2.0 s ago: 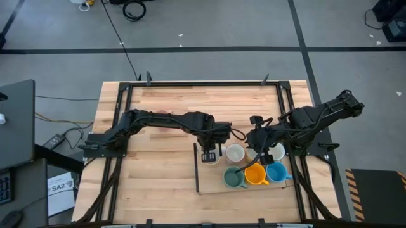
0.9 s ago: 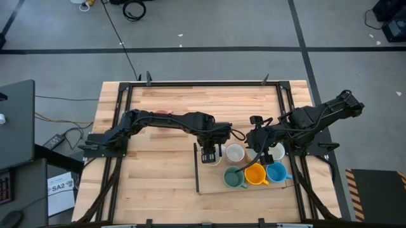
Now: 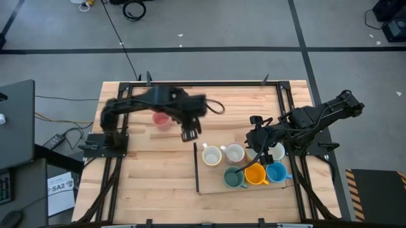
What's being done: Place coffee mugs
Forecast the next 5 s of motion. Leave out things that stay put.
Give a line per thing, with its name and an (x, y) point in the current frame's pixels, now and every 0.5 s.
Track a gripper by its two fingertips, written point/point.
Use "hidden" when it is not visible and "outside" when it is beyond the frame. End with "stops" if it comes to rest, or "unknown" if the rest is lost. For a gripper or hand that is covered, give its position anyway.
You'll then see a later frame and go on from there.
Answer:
pink mug: (162, 120) (162, 120) (162, 120) (162, 120) (166, 123) (171, 128) (171, 139) (169, 146) stops
robot's left gripper: (192, 120)/(194, 126) (151, 111)/(155, 114) (152, 114)/(156, 114) (152, 118)/(156, 119) (157, 117)/(160, 118) (166, 119)/(166, 119) (168, 130)/(168, 131) (167, 138)/(167, 138) (167, 137)/(167, 139) (169, 133)/(170, 138) (161, 129)/(162, 135)
robot's right gripper: (246, 147)/(245, 143) (246, 147)/(245, 143) (243, 148)/(243, 144) (243, 148)/(242, 144) (243, 148)/(242, 144) (241, 148)/(240, 144) (232, 149)/(231, 144) (229, 142)/(228, 137) (228, 141)/(228, 137) (228, 141)/(228, 137) (207, 130)/(207, 126)

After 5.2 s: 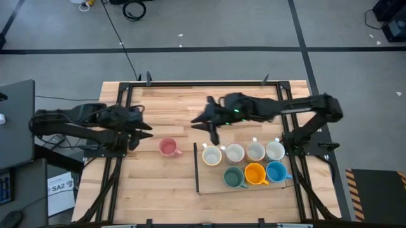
pink mug: (169, 147) (169, 147) (169, 147) (169, 147) (169, 147) (169, 147) (169, 147) (169, 146) (169, 144) (172, 138) (187, 141)
robot's right gripper: (193, 127)/(193, 123) (167, 130)/(167, 126) (162, 136)/(162, 133) (163, 135)/(163, 132) (163, 138)/(164, 133) (165, 138)/(166, 132) (168, 140)/(168, 134) (167, 137)/(167, 136) (167, 136)/(167, 136) (170, 131)/(170, 130) (181, 124)/(181, 124)

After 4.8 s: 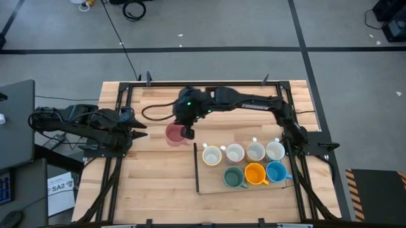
pink mug: (176, 134) (202, 153) (215, 177) (211, 178) (210, 180) stops
robot's right gripper: (174, 124)/(174, 124) (201, 141)/(201, 140) (213, 163)/(213, 163) (208, 169)/(208, 169) (209, 171)/(209, 171) (209, 171)/(209, 171) (208, 174)/(208, 173) (208, 173)/(208, 172) (207, 173)/(207, 170) (207, 174)/(207, 168) (211, 165)/(210, 159)

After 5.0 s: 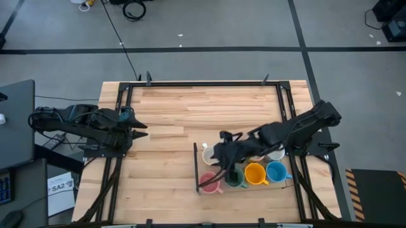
robot's right gripper: (211, 165)/(210, 159) (231, 137)/(230, 131) (265, 113)/(264, 107) (274, 111)/(274, 106) (286, 112)/(285, 107) (276, 118)/(275, 113) (267, 122)/(266, 117) (259, 127)/(258, 123) (256, 125)/(256, 120) (253, 125)/(253, 121) (253, 125)/(253, 121)

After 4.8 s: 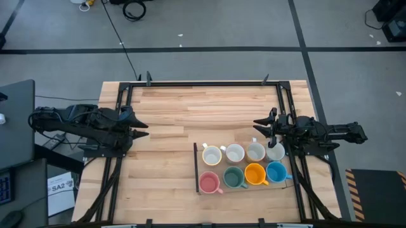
robot's left gripper: (149, 127)/(149, 134) (164, 127)/(163, 135) (163, 127)/(163, 134) (157, 129)/(156, 135) (154, 130)/(153, 137) (155, 131)/(154, 138) (157, 133)/(156, 140) stops

